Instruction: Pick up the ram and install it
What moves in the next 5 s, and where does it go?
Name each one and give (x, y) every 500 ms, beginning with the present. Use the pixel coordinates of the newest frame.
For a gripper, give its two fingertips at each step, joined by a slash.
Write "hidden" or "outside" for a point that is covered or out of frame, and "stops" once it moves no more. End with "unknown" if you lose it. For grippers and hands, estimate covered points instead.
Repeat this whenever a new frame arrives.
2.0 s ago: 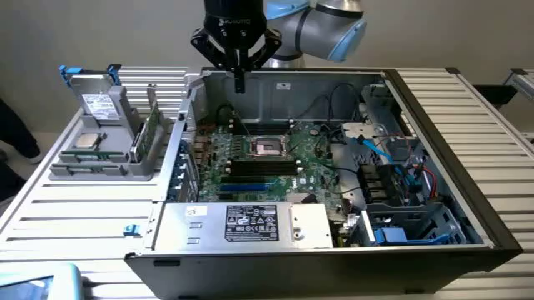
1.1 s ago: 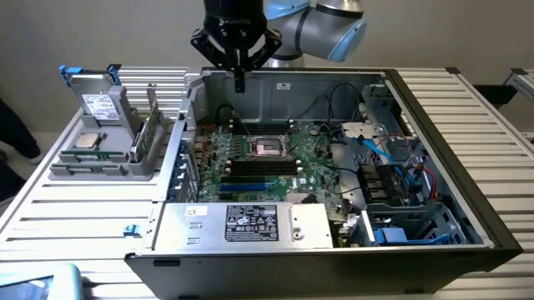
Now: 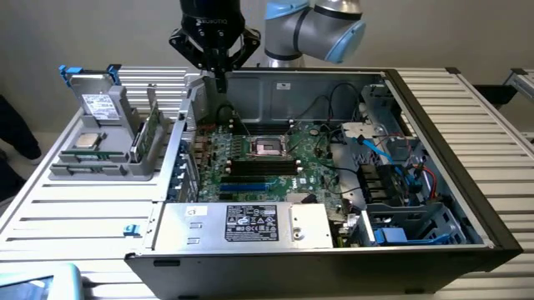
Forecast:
black two-finger gripper: (219, 92)/(224, 92) (205, 92)/(210, 92) (191, 93)/(196, 92) (178, 93)/(183, 92) (165, 94)/(170, 93) (151, 95)/(157, 94) (138, 95)/(143, 94) (125, 96)/(130, 95) (113, 97)/(118, 96) (100, 97)/(105, 97) (88, 99)/(93, 97)

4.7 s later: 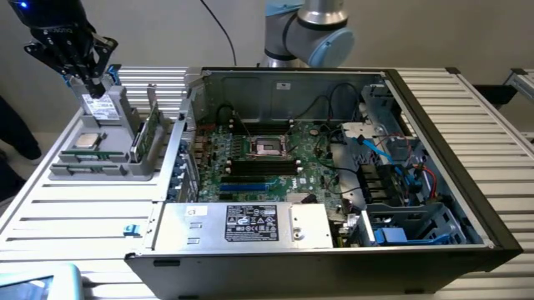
black two-finger gripper: (95, 98)/(100, 97) (83, 99)/(88, 97) (71, 99)/(76, 97) (59, 99)/(64, 97) (52, 98)/(57, 96) (50, 95)/(55, 94) stops

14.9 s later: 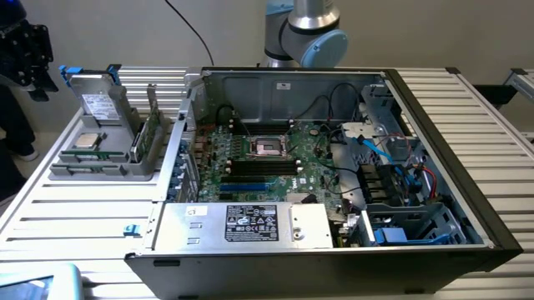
black two-finger gripper: (42, 101)/(52, 91) (44, 102)/(55, 90) (45, 102)/(58, 90) (50, 106)/(62, 93) (54, 110)/(66, 98) (57, 116)/(69, 103) (60, 121)/(72, 108) (64, 126)/(75, 112) (68, 130)/(78, 117) (71, 134)/(81, 121) (73, 138)/(83, 125)

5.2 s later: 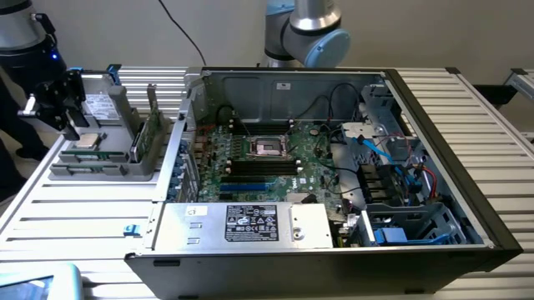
black two-finger gripper: (73, 140)/(83, 127) (75, 145)/(84, 131) (77, 151)/(86, 137) (79, 156)/(88, 141) (80, 158)/(90, 144) (81, 160)/(90, 146) (82, 162)/(91, 148) (84, 166)/(94, 151) (87, 169)/(96, 154) (88, 171)/(97, 156) (90, 172)/(98, 158)

